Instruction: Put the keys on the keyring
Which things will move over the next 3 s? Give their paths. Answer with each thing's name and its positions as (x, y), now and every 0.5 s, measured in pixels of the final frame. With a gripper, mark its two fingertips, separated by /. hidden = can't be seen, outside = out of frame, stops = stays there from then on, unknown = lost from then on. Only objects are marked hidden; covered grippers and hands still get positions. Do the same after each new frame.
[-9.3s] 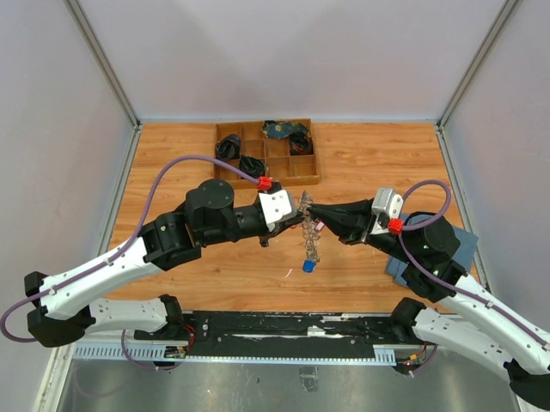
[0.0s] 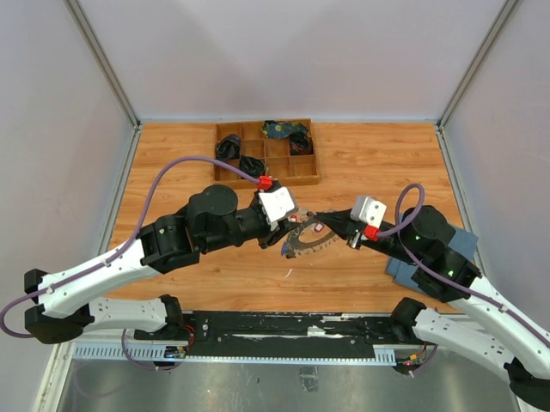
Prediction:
large dark keyring with wire loops: (311, 233) (304, 238) (294, 246) (284, 253) (264, 244) stops
key with blue tag: (285, 249) (285, 258) (282, 269) (279, 280) (244, 272) (233, 260) (233, 260)
robot's left gripper: (295, 210)/(301, 223) (262, 184)/(277, 196) (232, 173)/(261, 185) (219, 171)/(250, 180) (210, 175)/(242, 180) (191, 179)/(222, 176) (178, 195)/(209, 190)
robot's right gripper: (315, 213)/(315, 213) (317, 216)/(318, 216) (306, 231)/(307, 230) (279, 235)/(279, 234) (252, 235)/(262, 224) (294, 208)/(316, 197) (356, 215)/(386, 207)

